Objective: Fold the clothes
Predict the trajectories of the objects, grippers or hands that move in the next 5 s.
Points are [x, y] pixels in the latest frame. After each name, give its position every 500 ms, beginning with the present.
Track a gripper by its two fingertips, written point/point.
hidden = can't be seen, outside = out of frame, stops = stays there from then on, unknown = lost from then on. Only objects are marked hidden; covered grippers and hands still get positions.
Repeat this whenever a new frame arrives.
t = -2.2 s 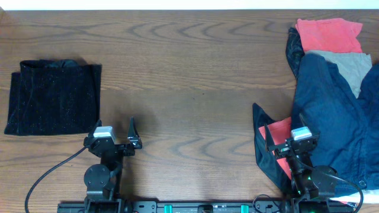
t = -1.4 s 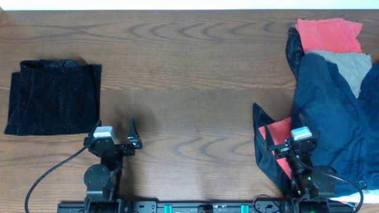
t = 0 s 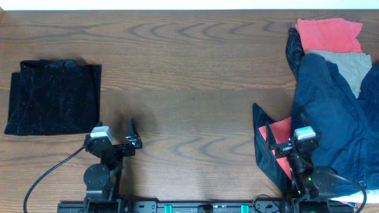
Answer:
robot's left gripper: [102, 122]/[132, 119] [108, 119]/[137, 115] [115, 122]/[144, 117] stops
robot's right gripper: [267, 122]/[300, 114] [277, 116]/[310, 114] [275, 119]/[305, 119] [292, 123]/[302, 125] [298, 123]/[298, 123] [302, 77]/[302, 77] [288, 112]/[301, 114] [288, 125]/[299, 127] [292, 125]/[298, 126] [298, 126]/[298, 126] [299, 94]/[299, 94]

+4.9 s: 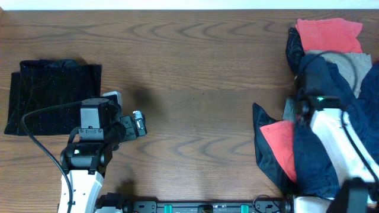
robot's right gripper: [299, 112]/[299, 112] [292, 81]/[295, 81] [283, 118]/[295, 120] [289, 126]/[300, 128] [293, 126]/[302, 128] [293, 119]/[304, 122] [294, 121]/[305, 124] [295, 127]/[306, 130] [292, 126]/[304, 129] [294, 126]/[301, 128] [294, 127]/[300, 129]

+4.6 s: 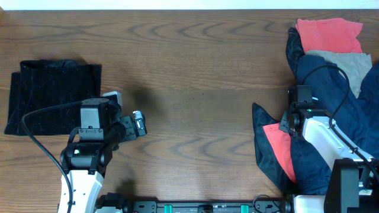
navy blue shorts: [338, 131] [338, 130] [339, 128] [314, 121] [289, 113] [274, 108] [274, 108] [271, 109] [256, 98] [232, 91] [208, 93]
robot's left gripper: [116, 122]/[144, 117] [116, 122]/[144, 117] [116, 122]/[144, 117] [116, 122]/[144, 117] [116, 119]/[144, 114] [126, 120]/[151, 111] [173, 130]/[196, 125] [212, 145]/[216, 145] [182, 98]/[182, 98] [171, 81]/[172, 81] [96, 50]/[110, 45]
robot's right gripper: [294, 126]/[302, 128] [297, 128]/[297, 128] [303, 114]/[303, 114] [275, 79]/[275, 79] [222, 71]/[223, 71] [240, 90]/[269, 89] [263, 101]/[294, 105] [264, 103]/[295, 107] [265, 104]/[295, 108] [266, 106]/[297, 110] [271, 107]/[303, 111]

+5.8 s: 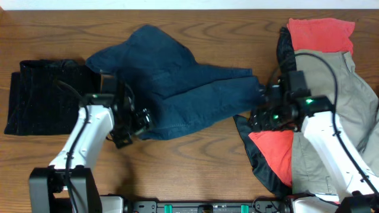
navy blue shorts: [170, 87] [170, 87] [166, 99] [164, 102] [162, 105] [162, 105] [162, 105] [162, 105] [162, 105] [161, 90] [186, 52]
red garment: [307, 96] [307, 96] [314, 96] [317, 97] [321, 98] [328, 101] [333, 103] stops
khaki shorts: [334, 124] [334, 124] [336, 124] [340, 125] [345, 126] [350, 129] [353, 130] stops
shiny black garment: [283, 120] [283, 120] [294, 118] [298, 119] [303, 120] [308, 123] [313, 123] stops
robot's left gripper: [134, 141]/[156, 128] [150, 134]/[153, 133] [133, 148]/[133, 148] [121, 151]/[122, 151] [119, 152]/[120, 151] [120, 144]/[120, 144] [120, 143]/[121, 143] [120, 142]/[121, 142] [120, 142]/[121, 141] [118, 125]/[119, 124] [93, 33]/[94, 33]
robot's right gripper: [248, 124]/[269, 122] [237, 143]/[256, 139] [285, 136]/[306, 143] [283, 98]/[302, 104] [270, 86]/[288, 85] [302, 84]/[321, 90] [313, 87]/[332, 96] [250, 118]/[271, 122] [230, 140]/[248, 139] [236, 126]/[236, 126] [271, 37]/[271, 37]

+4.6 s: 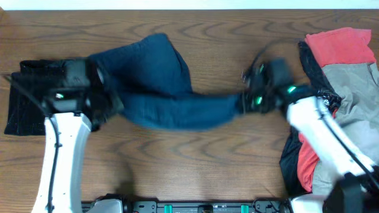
navy blue shorts: [161, 87] [189, 52] [198, 53] [201, 41] [215, 20] [211, 84] [206, 103] [203, 88] [201, 82] stops
robot's left gripper: [114, 105]/[115, 105] [90, 26]/[91, 25] [88, 19]/[89, 18] outside [135, 19]/[136, 19] [148, 107]/[148, 107] [152, 153]/[152, 153] [144, 116]/[145, 116] [136, 84]/[139, 83] [117, 102]/[135, 88] [129, 108]/[150, 96]
robot's right gripper: [237, 102]/[237, 102] [282, 29]/[282, 29] [332, 14]/[332, 14] outside [322, 11]/[322, 11] [300, 94]/[300, 94] [300, 130]/[300, 130] [279, 71]/[279, 71] [265, 46]/[266, 46] [244, 50]/[269, 54] [245, 70]/[270, 74]

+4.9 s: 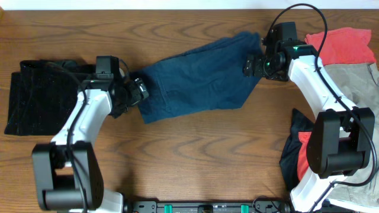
navy blue shorts: [200, 80] [200, 80] [191, 86] [182, 93] [178, 98] [179, 97] [181, 94] [181, 99] stops
robot's left gripper: [125, 106]/[147, 93] [142, 106]/[153, 100] [145, 116]/[146, 115] [132, 101]/[133, 100] [145, 99]/[146, 98] [146, 96]/[147, 96] [151, 88]/[152, 87] [181, 85]/[181, 85] [190, 94]/[192, 94] [167, 94]/[183, 95] [134, 93]/[155, 89]
robot's right gripper: [244, 70]/[270, 74] [246, 70]/[268, 73] [241, 72]/[244, 72] [202, 91]/[202, 91] [159, 122]/[160, 122] [188, 79]/[194, 77] [213, 80]/[218, 80] [199, 100]/[207, 99] [204, 103]/[219, 102] [233, 72]/[250, 74] [194, 94]/[206, 91]

